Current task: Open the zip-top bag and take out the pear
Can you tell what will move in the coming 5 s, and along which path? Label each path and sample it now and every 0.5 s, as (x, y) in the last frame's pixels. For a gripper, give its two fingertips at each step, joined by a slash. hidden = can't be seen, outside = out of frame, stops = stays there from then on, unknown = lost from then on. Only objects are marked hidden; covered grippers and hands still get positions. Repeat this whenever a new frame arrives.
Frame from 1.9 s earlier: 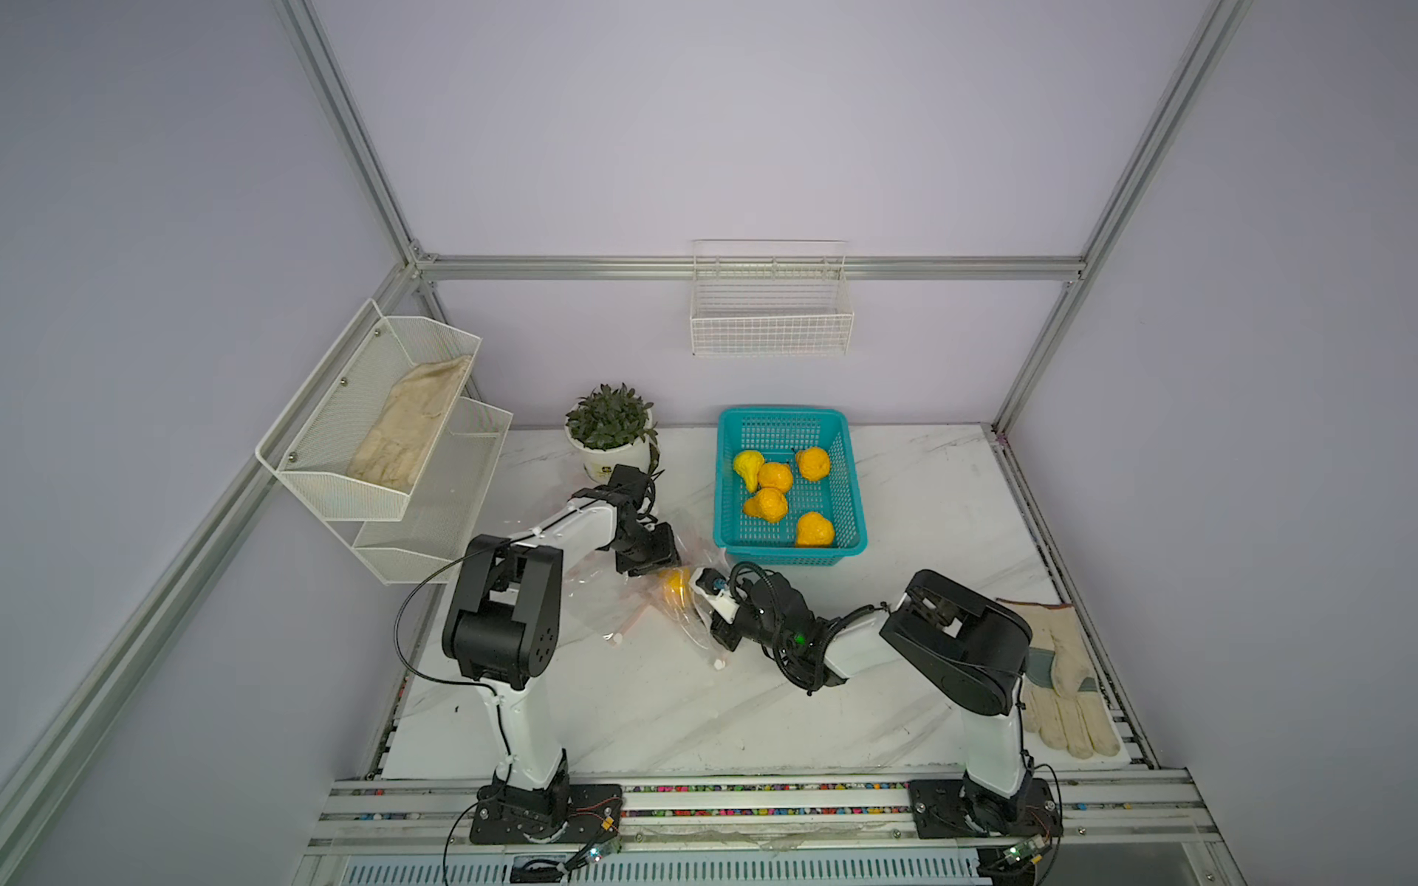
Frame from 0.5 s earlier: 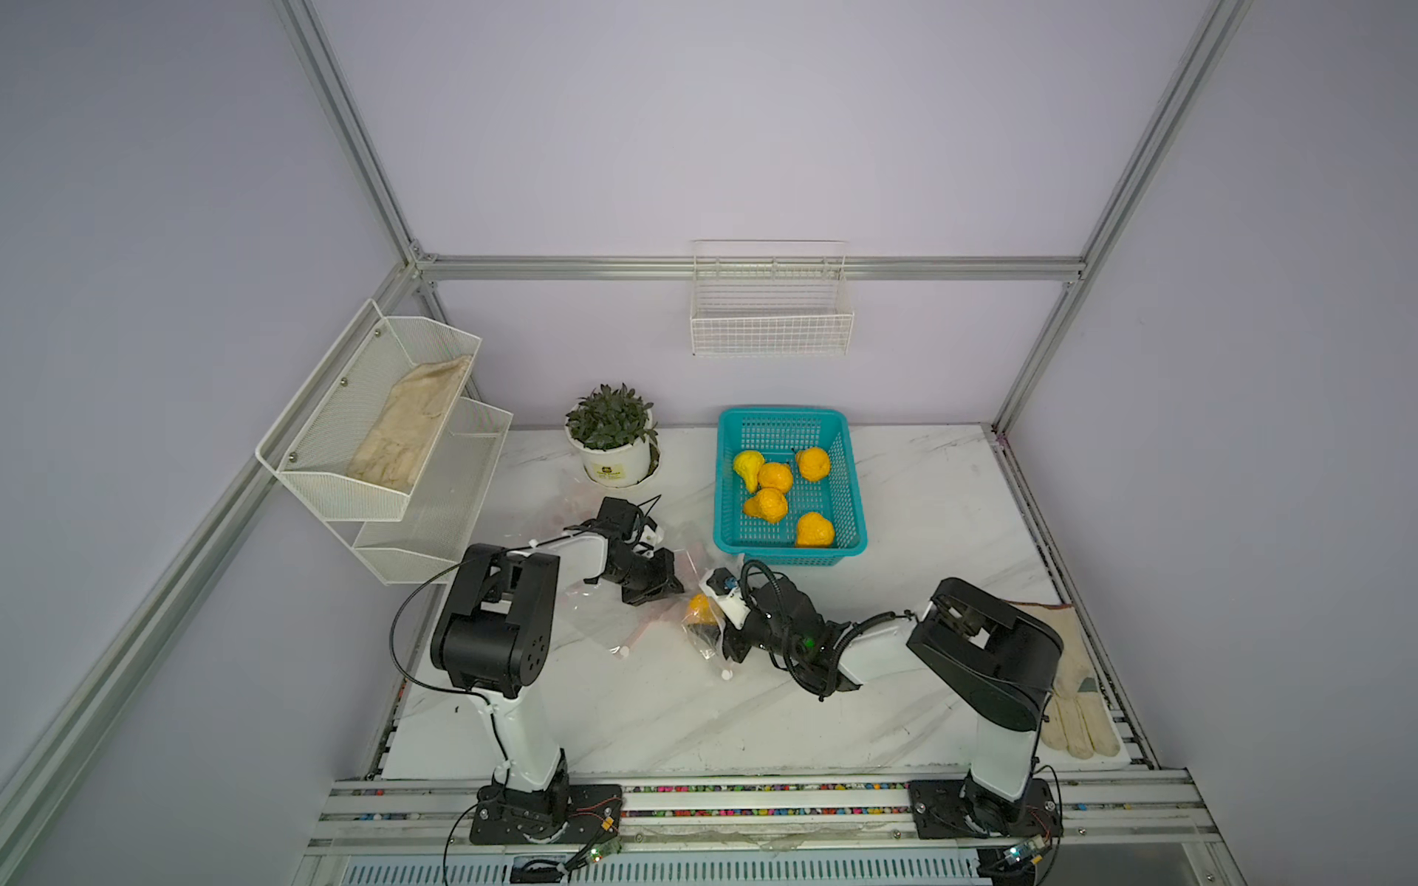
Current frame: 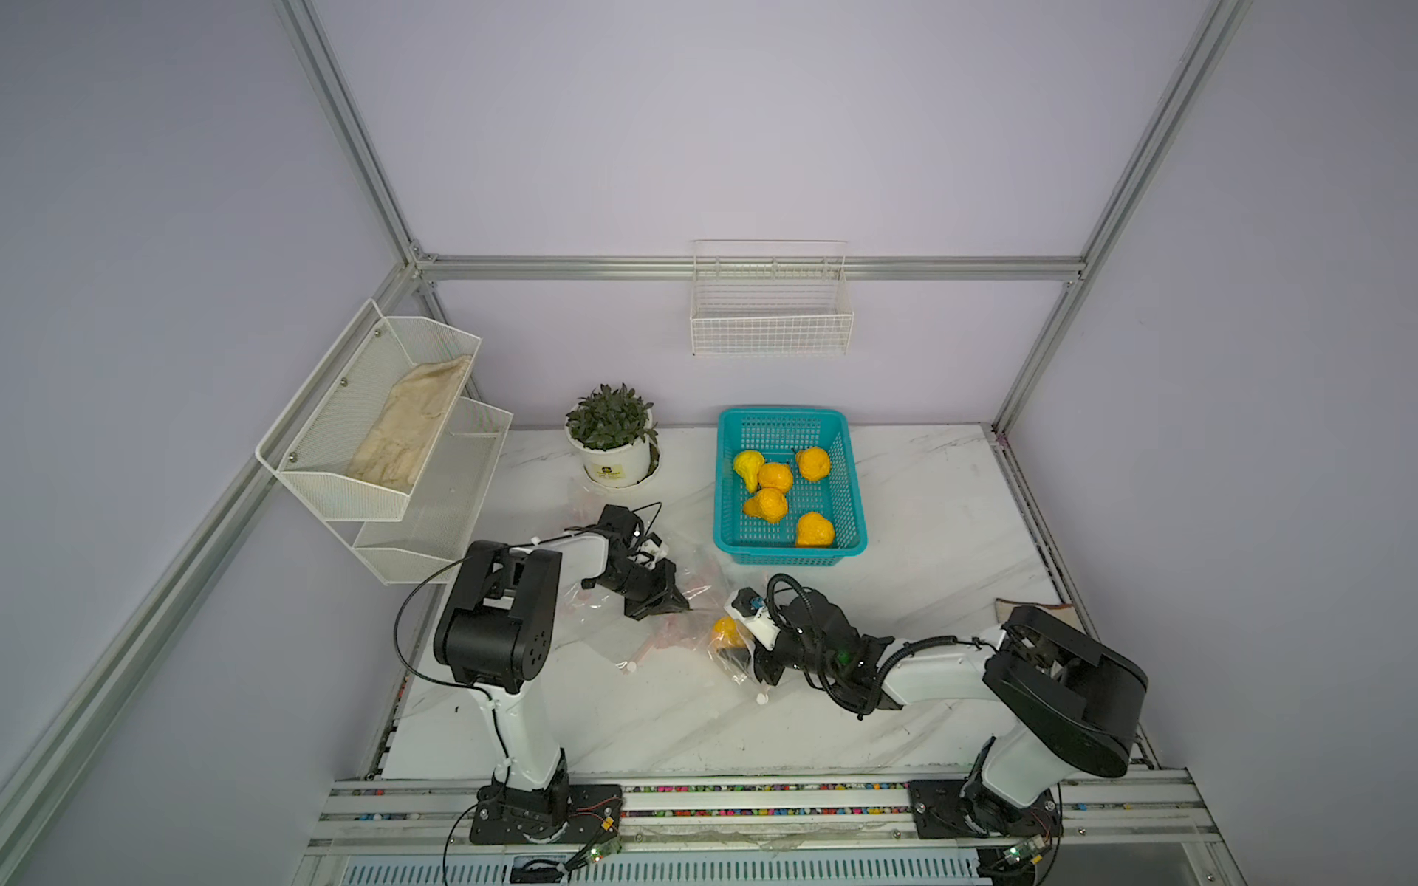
yellow pear: (727, 633) (720, 633) (707, 626) (693, 619) (680, 617) (667, 636) (669, 638) (662, 627) (683, 626) (731, 629) (738, 630)
clear zip-top bag: (696, 627) (696, 622) (686, 622) (677, 621) (667, 622) (658, 633) (654, 633) (641, 628) (648, 626) (672, 620) (676, 618)
robot's left gripper: (683, 607)/(683, 606) (671, 595)/(671, 595) (671, 593)/(671, 593) (648, 594)/(651, 593) (648, 591)/(666, 587) (662, 608)/(667, 606) (673, 607)/(674, 607) (676, 600)/(676, 599) (678, 598)/(679, 598) (679, 594)/(679, 594) (664, 590)/(674, 586)
robot's right gripper: (722, 650)/(740, 619) (738, 664)/(754, 627) (719, 622)/(734, 599) (729, 613)/(740, 601) (703, 619)/(715, 602) (687, 633)/(702, 609) (668, 650)/(686, 612) (638, 637)/(668, 597) (664, 631)/(683, 605) (717, 639)/(734, 614) (713, 634)/(730, 612)

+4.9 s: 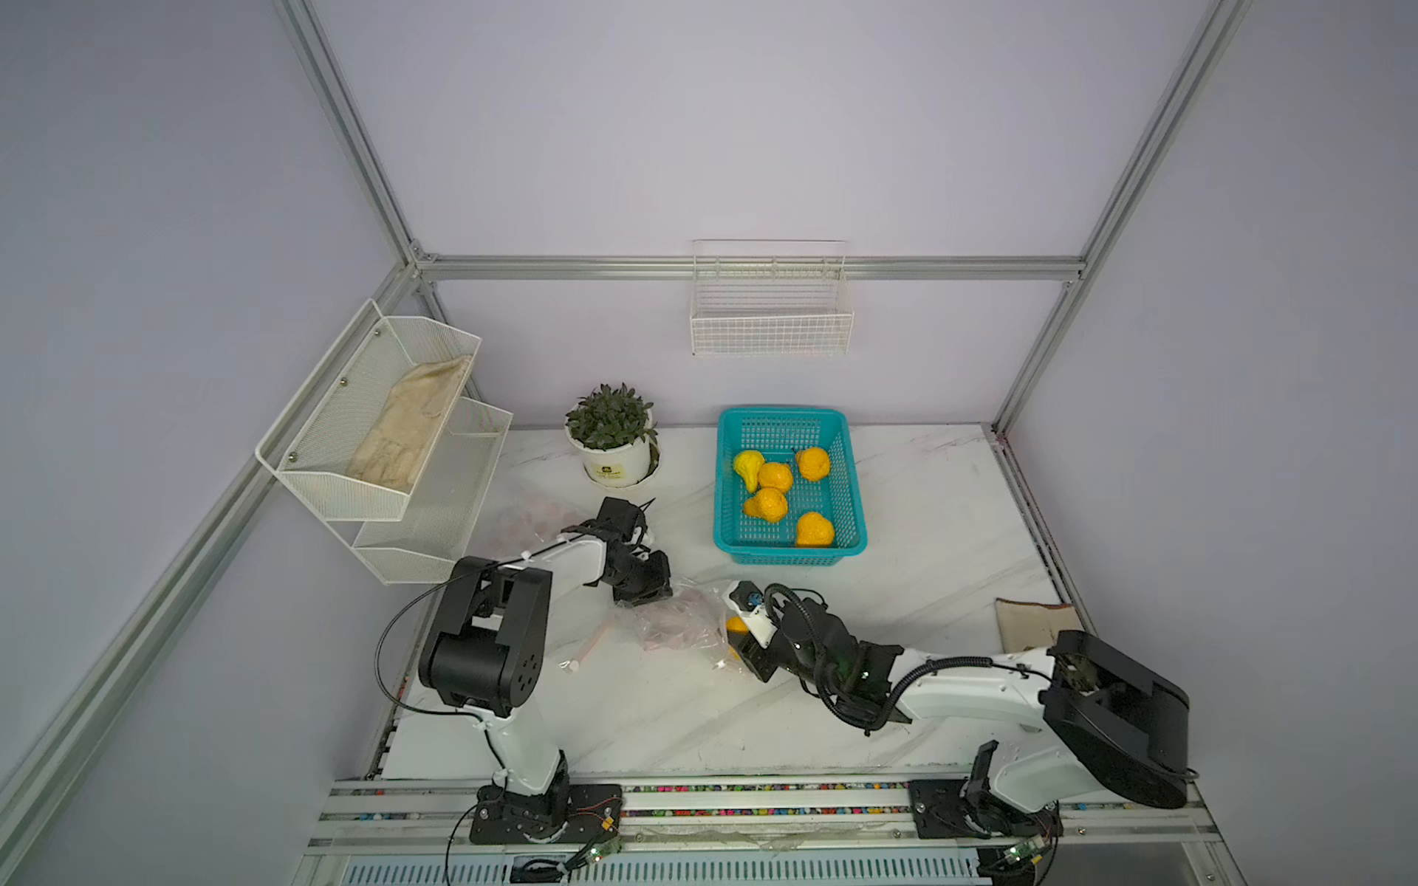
yellow pear: (740, 629) (731, 632) (722, 636) (732, 639) (761, 644) (780, 651) (768, 659) (763, 656) (759, 652) (761, 656) (775, 644)
clear zip-top bag: (676, 620) (676, 607) (676, 594) (684, 593) (704, 601) (715, 607) (702, 616) (701, 616) (700, 621) (699, 622) (688, 620)
robot's left gripper: (671, 594)/(673, 593) (644, 576)/(671, 568) (618, 604)/(654, 592) (623, 614)/(623, 613) (623, 617)/(623, 617) (605, 600)/(629, 584) (645, 611)/(669, 592) (622, 618)/(651, 600) (655, 610)/(656, 609) (651, 615)/(651, 615) (639, 616)/(639, 616)
robot's right gripper: (721, 629)/(739, 606) (696, 613)/(714, 600) (698, 619)/(715, 607) (710, 619)/(728, 609) (747, 618)/(764, 611) (757, 632)/(772, 619) (739, 645)/(749, 627) (740, 645)/(750, 627) (738, 659)/(754, 626) (750, 681)/(764, 642) (759, 651)/(768, 630)

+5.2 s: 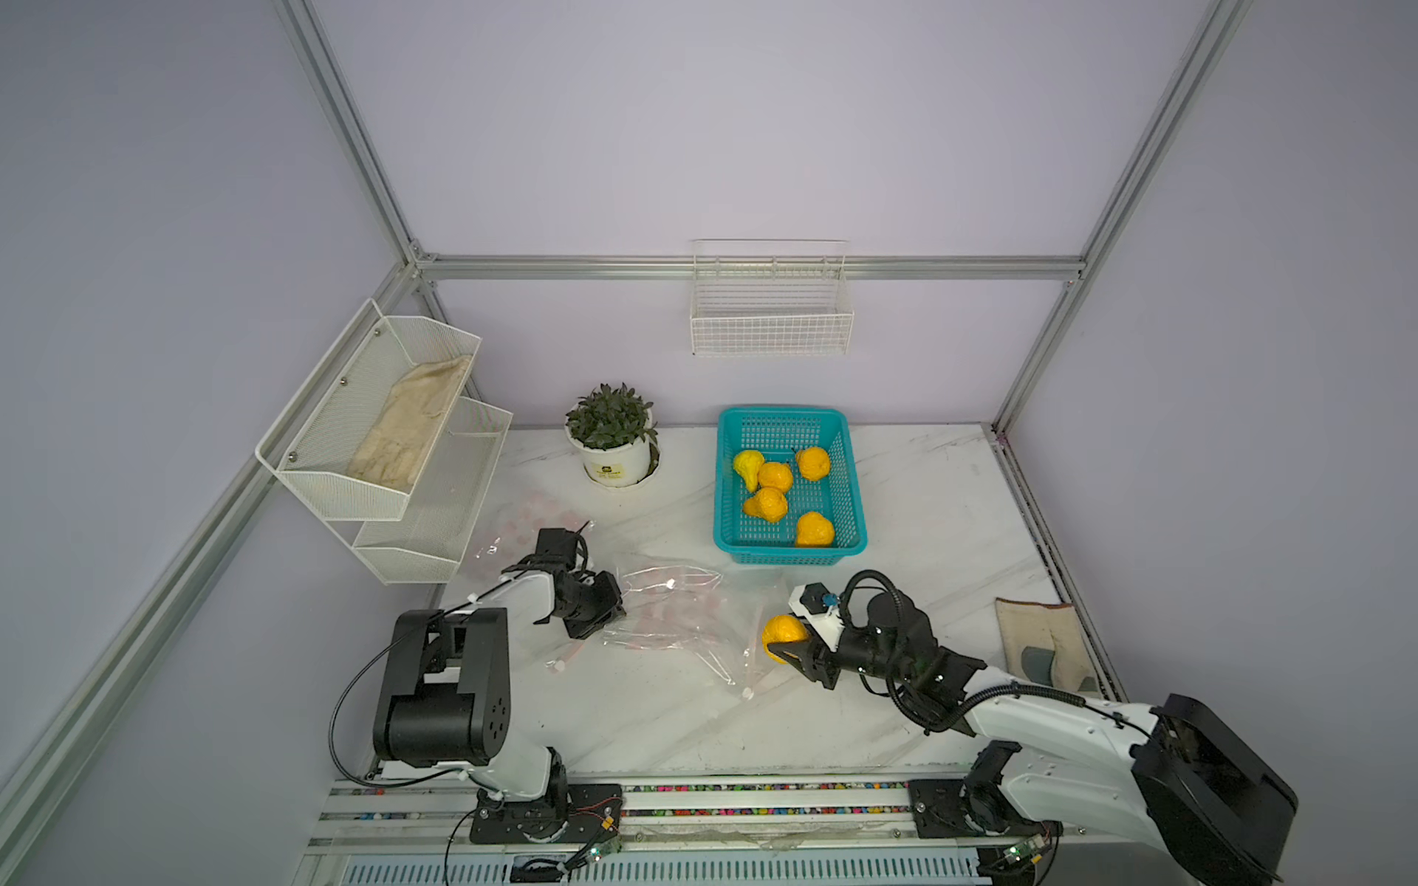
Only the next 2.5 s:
yellow pear: (782, 636) (798, 547) (798, 494) (804, 505) stops
robot's left gripper: (624, 613)/(624, 613) (602, 613)/(617, 602) (584, 591)/(612, 572) (562, 595)/(610, 568) (510, 565)/(564, 541) (519, 573)/(574, 562)
robot's right gripper: (771, 645)/(782, 622) (783, 552)/(805, 537) (780, 493)/(801, 487) (782, 487)/(825, 477) (870, 509)/(923, 503) (889, 568)/(941, 567)

